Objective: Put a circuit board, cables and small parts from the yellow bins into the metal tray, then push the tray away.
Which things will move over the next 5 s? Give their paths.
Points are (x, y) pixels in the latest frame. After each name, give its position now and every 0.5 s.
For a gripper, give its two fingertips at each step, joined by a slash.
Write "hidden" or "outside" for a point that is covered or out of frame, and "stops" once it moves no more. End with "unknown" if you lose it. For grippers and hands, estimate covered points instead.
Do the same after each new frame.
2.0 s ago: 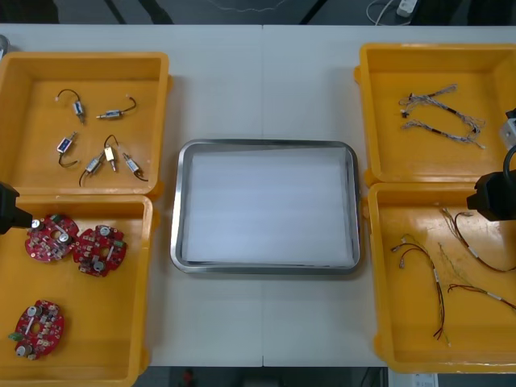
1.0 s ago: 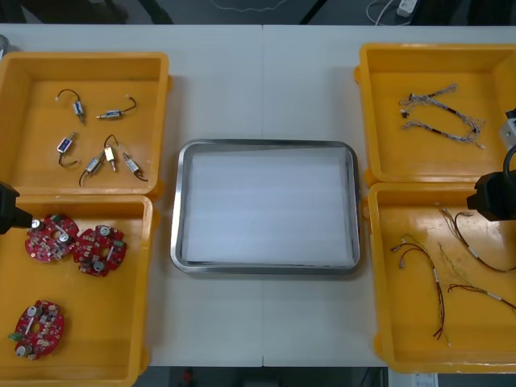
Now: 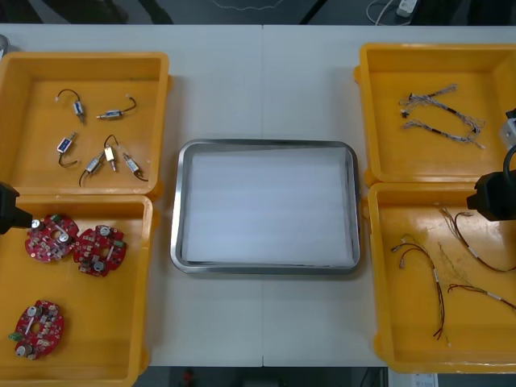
robot's left gripper: (28, 224)/outside (28, 224)/outside (28, 224)/outside (28, 224)/outside (27, 238)/outside (25, 264)/outside (19, 283)/outside (24, 295)/outside (29, 309)/(2, 310) (36, 315)/(9, 316) (47, 313)/(21, 313)
robot's right gripper: (469, 205)/(500, 203) (469, 205)/(500, 203) (469, 205)/(500, 203) (469, 205)/(500, 203) (474, 202)/(505, 201) (485, 208)/outside (503, 251)/outside (514, 277)/outside (511, 285)/outside (493, 286)/outside (489, 297)/(509, 282)

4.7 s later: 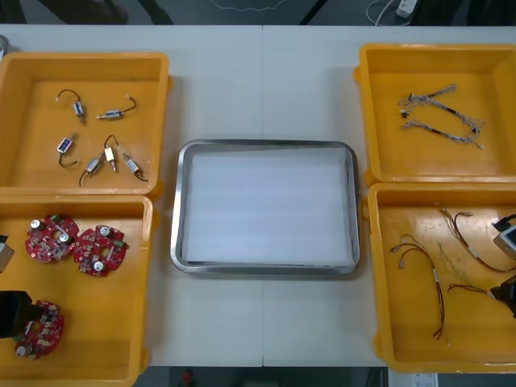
round red circuit board: (39, 330) (39, 330) (32, 330) (31, 321) (25, 301) (35, 275) (60, 249) (115, 224) (175, 204) (212, 212) (223, 219)
multicoloured cable: (489, 294) (489, 294) (489, 294) (487, 292) (488, 289) (496, 271) (510, 244) (499, 222) (480, 205) (473, 194) (471, 190)
robot's left gripper: (40, 312)/(14, 313) (48, 313)/(22, 314) (42, 317)/(26, 317) (39, 312)/(32, 312) (32, 289)/(25, 289) (28, 267)/(20, 265) (74, 234)/(65, 233) (126, 213)/(119, 210) (189, 194)/(182, 191) (233, 203)/(225, 200) (236, 211)/(229, 208)
robot's right gripper: (492, 290)/(514, 276) (488, 300)/(508, 285) (484, 304)/(503, 289) (488, 302)/(498, 294) (492, 302)/(492, 301) (513, 284)/(513, 284) outside (513, 228)/(513, 228) (487, 214)/(487, 213) (483, 196)/(484, 196) (483, 196)/(484, 196)

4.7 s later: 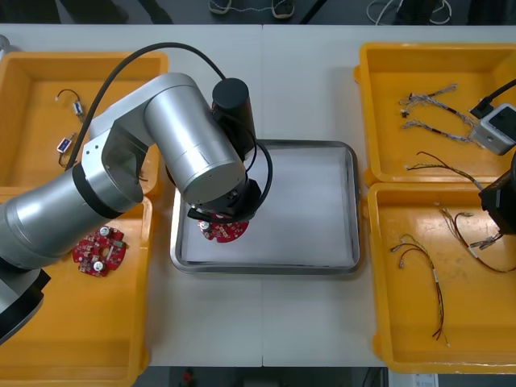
round red circuit board: (224, 217) (223, 220) (222, 222) (225, 224) (233, 221) (235, 215) stops
multicoloured cable: (472, 190) (471, 190) (470, 190) (470, 190) (470, 190) (467, 191) (440, 192) (377, 195) (348, 208) (320, 221) (297, 232)
robot's left gripper: (236, 209)/(229, 207) (240, 209)/(233, 207) (235, 214)/(228, 212) (241, 217)/(217, 211) (236, 209)/(211, 202) (211, 188)/(183, 182) (162, 146)/(132, 145) (103, 122)/(74, 117) (72, 123)/(48, 111) (63, 123)/(39, 115) (67, 135)/(45, 126)
robot's right gripper: (483, 196)/(484, 196) (482, 196)/(483, 196) (481, 196)/(482, 196) (481, 196)/(482, 196) (481, 196)/(482, 196) (481, 197)/(481, 196) (452, 194)/(453, 193) (379, 193)/(380, 192) (342, 213)/(342, 212) (315, 224)/(315, 224) (304, 229)/(305, 229)

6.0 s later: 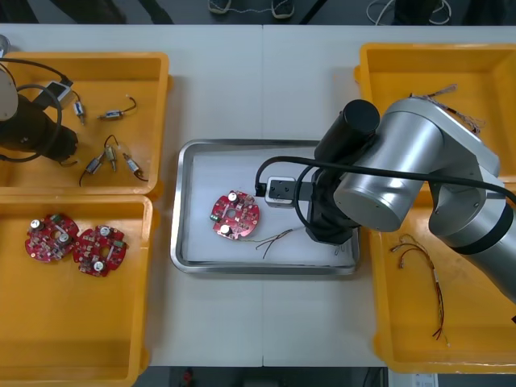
small solenoid with black wire: (65, 148) (64, 147) (76, 138) (120, 142) (165, 151) (196, 163) (200, 168) (205, 173) stops
robot's left gripper: (75, 152)/(60, 146) (72, 152)/(65, 149) (81, 141)/(73, 138) (122, 141)/(113, 139) (170, 161)/(161, 161) (204, 166)/(196, 166) (217, 173)/(197, 172) (222, 171)/(197, 171) (190, 121)/(163, 125) (120, 89)/(92, 98) (85, 81)/(57, 84)
robot's right gripper: (314, 228)/(317, 202) (338, 196)/(345, 167) (384, 137)/(402, 109) (445, 130)/(470, 107) (480, 144)/(509, 130) (470, 160)/(495, 151) (458, 139)/(480, 129) (446, 132)/(464, 116) (442, 134)/(459, 119) (436, 136)/(453, 122) (431, 142)/(448, 129)

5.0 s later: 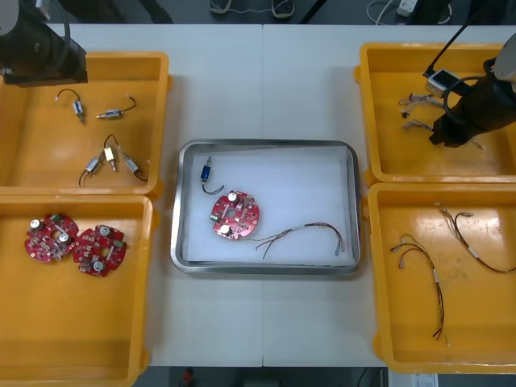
small solenoid with black wire: (77, 106) (77, 106) (77, 106) hidden hidden (77, 98) (73, 92) (74, 98) (97, 101) (103, 102) (104, 103)
grey twisted cable: (443, 134) (443, 131) (443, 129) (459, 117) (465, 83) (444, 69) (370, 89) (321, 146) (306, 173) (303, 177) (304, 182)
grey twisted cable: (451, 113) (451, 113) (451, 113) (442, 120) (435, 127) (434, 128) (434, 128) hidden hidden hidden (434, 128)
robot's left gripper: (85, 81)/(57, 84) (77, 85)/(52, 90) (86, 103)/(62, 107) (96, 111)/(73, 115) (91, 111)/(84, 112) (88, 110)/(80, 111) (81, 99)/(72, 100) (83, 108)/(73, 107) (113, 106)/(103, 105) (117, 108)/(108, 107) (118, 109)/(108, 108)
robot's right gripper: (431, 142)/(448, 129) (439, 137)/(439, 137) (441, 135)/(441, 135) (455, 125)/(455, 125) (466, 85)/(467, 85) (453, 70)/(454, 69) (372, 91)/(372, 90) (318, 145)/(318, 144) (306, 179)/(306, 179) (303, 178)/(303, 178) (303, 187)/(304, 180)

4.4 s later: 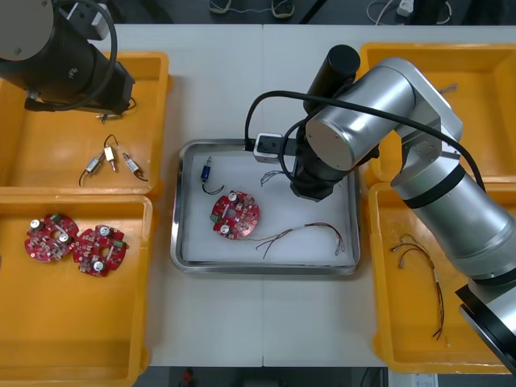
small solenoid with black wire: (103, 102) (104, 102) (106, 104) (108, 104) (137, 119) hidden hidden (238, 173) stops
robot's left gripper: (117, 108)/(107, 107) (118, 109)/(108, 108) (119, 110)/(110, 109) (122, 111)/(112, 110) (143, 120)/(133, 120) (197, 144)/(187, 144) (229, 159)/(221, 159) (234, 172)/(226, 171) (239, 173)/(221, 171) (241, 172)/(216, 170) (219, 151)/(190, 150)
robot's right gripper: (303, 177)/(303, 177) (303, 184)/(303, 183) (305, 197)/(310, 173) (326, 185)/(332, 159) (373, 124)/(394, 103) (446, 111)/(478, 98) (496, 144)/outside (510, 183)/outside (495, 200)/outside (486, 224)/outside (488, 231)/outside

